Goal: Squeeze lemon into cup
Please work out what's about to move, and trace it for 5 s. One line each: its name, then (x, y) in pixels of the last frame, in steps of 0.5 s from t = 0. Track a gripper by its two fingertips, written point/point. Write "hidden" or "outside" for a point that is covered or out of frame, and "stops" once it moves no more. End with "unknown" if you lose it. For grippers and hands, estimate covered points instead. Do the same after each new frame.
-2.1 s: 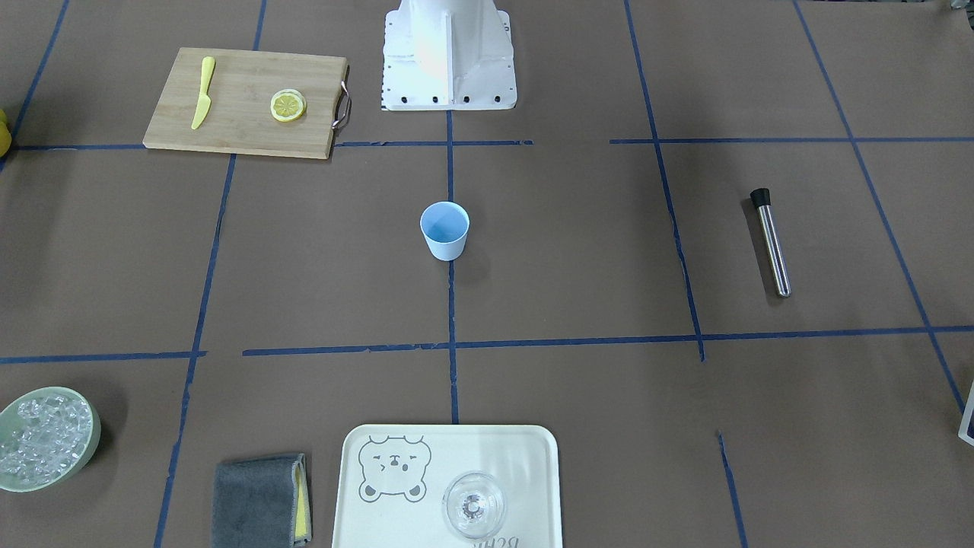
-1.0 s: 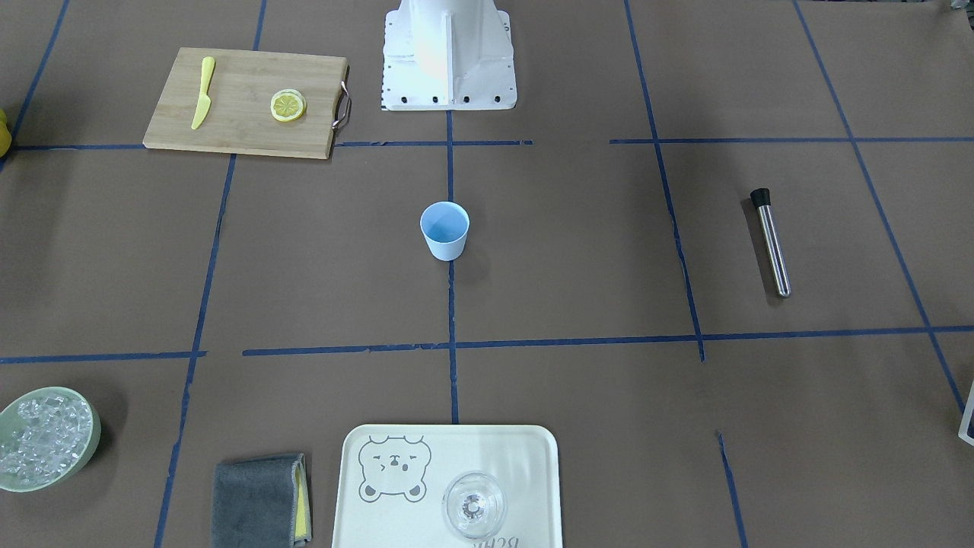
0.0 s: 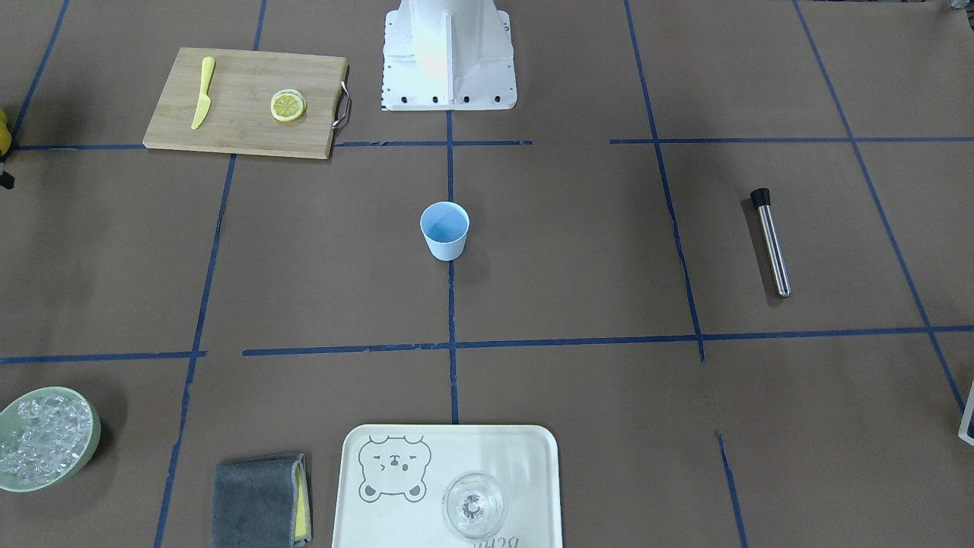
robot's right gripper: (9, 183)/outside (138, 132)/(84, 145) (251, 91)/(201, 95) (290, 94)/(243, 94) (303, 103)/(258, 102) (308, 105)/(262, 103) (309, 110)/(264, 107) (306, 113)/(265, 110) (304, 114)/(271, 112) stops

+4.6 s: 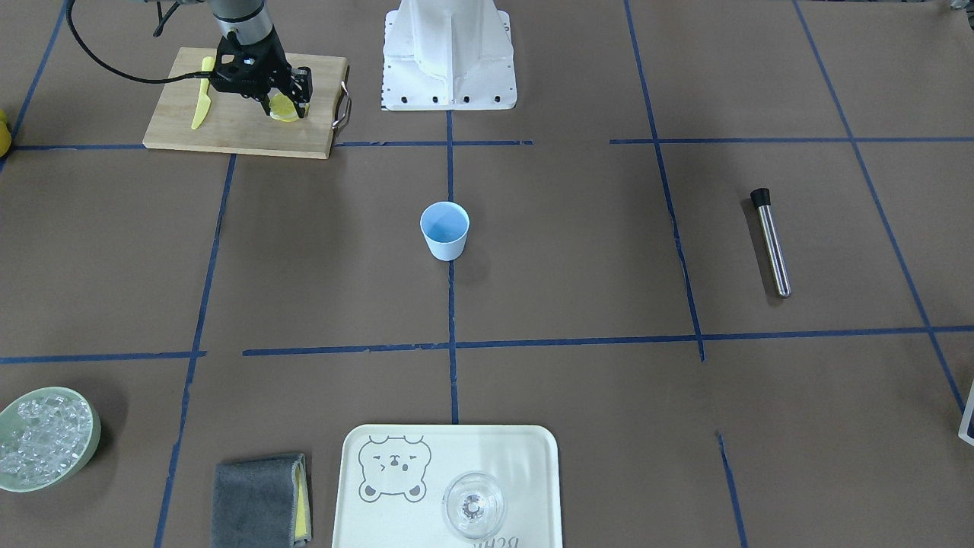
lemon slice: (283, 107) (283, 106) (296, 114) (336, 142) (372, 169) (400, 193) (428, 218) (447, 236) stops
robot's left gripper: outside outside outside outside outside outside outside outside outside/(933, 204) (871, 265)/(818, 257) (825, 273)/(776, 269)
robot's right gripper: (300, 117)/(272, 114) (299, 115)/(270, 113) (304, 114)/(275, 112) (342, 138)/(312, 135) (408, 193)/(375, 186) (463, 228)/(429, 219) (467, 232)/(432, 222) (469, 228)/(427, 217) (418, 206)/(367, 195) (296, 192)/(241, 185) (266, 191)/(210, 186)

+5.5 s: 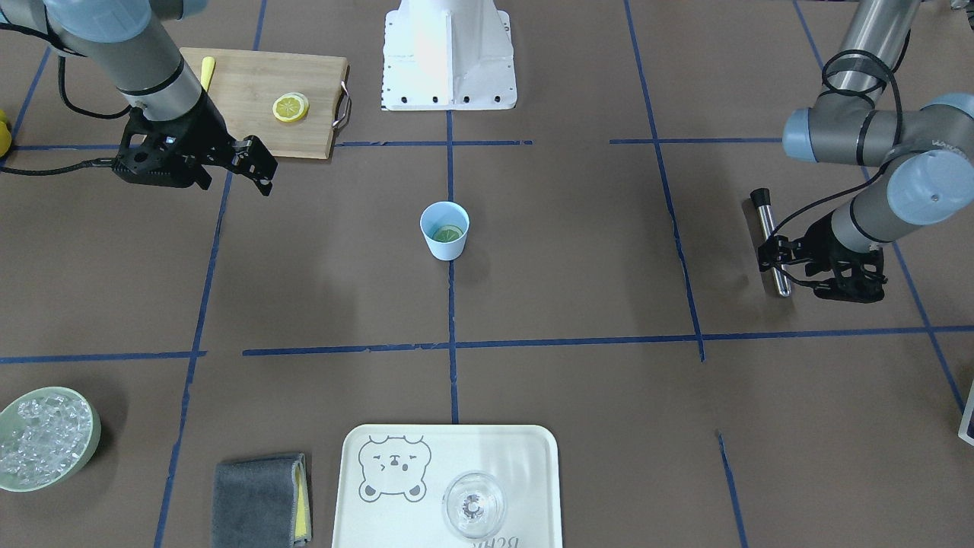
steel muddler with black tip: (770, 242) (766, 240) (759, 236) (660, 207) (562, 177) (503, 168) (481, 179) (458, 189) (446, 199) (446, 208) (443, 208)
robot's left gripper: (803, 271)/(762, 266) (791, 270)/(766, 267) (774, 265)/(759, 262) (717, 226)/(701, 219) (582, 173)/(567, 160) (485, 173)/(471, 156) (450, 163)/(433, 150) (451, 174)/(434, 163) (452, 193)/(436, 182) (450, 204)/(434, 194) (452, 207)/(436, 198)

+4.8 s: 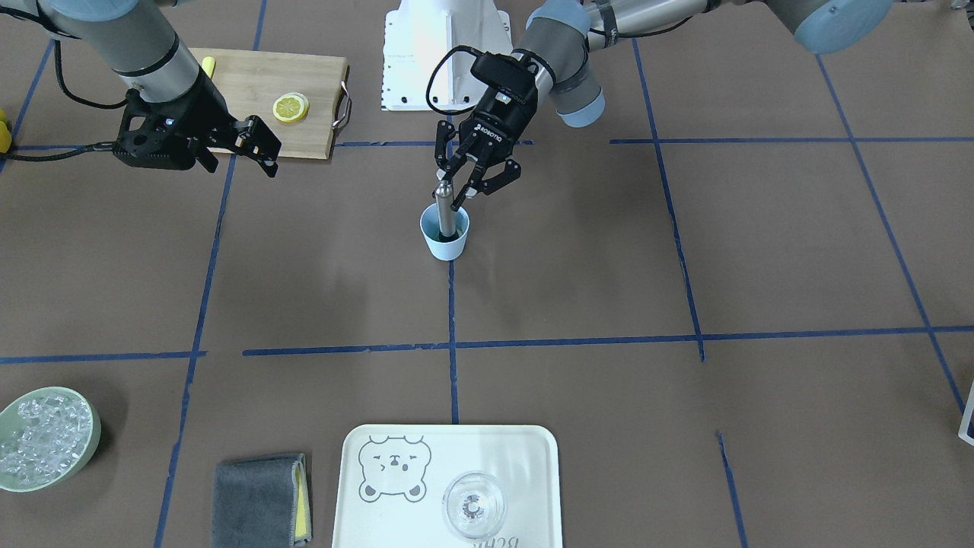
steel muddler with black tip: (446, 213) (439, 202) (433, 191) (431, 185) (440, 185) (494, 218) (548, 251) (631, 249) (718, 240) (782, 237) (791, 242)
robot's left gripper: (451, 207)/(435, 197) (452, 207)/(436, 198) (445, 196)/(430, 187) (430, 152)/(412, 141) (443, 168)/(425, 158) (485, 212)/(467, 203) (556, 257)/(539, 245) (670, 272)/(654, 261) (770, 265)/(754, 260) (804, 261)/(788, 259) (807, 269)/(792, 267)

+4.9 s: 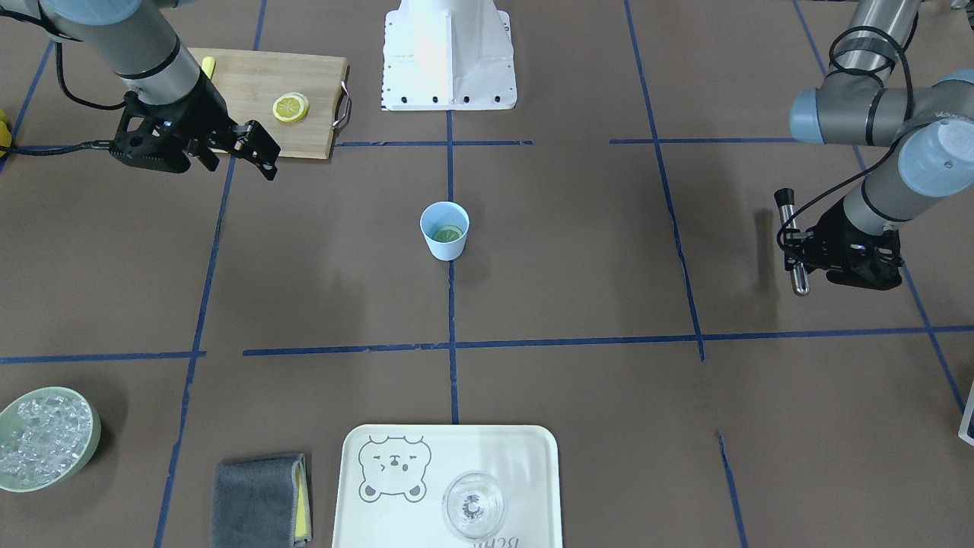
robot's left gripper: (807, 268)/(791, 266) (808, 268)/(793, 267) (805, 270)/(790, 270) (799, 272)/(784, 272) (800, 271)/(775, 270) (818, 266)/(766, 263) (903, 271)/(844, 258) outside/(956, 237) outside outside outside
robot's right gripper: (271, 176)/(218, 167) (273, 174)/(220, 165) (275, 170)/(223, 161) (278, 167)/(225, 158) (279, 167)/(226, 158) (278, 166)/(226, 158) (242, 173)/(188, 164) (146, 181)/(86, 175) (10, 177)/outside outside outside

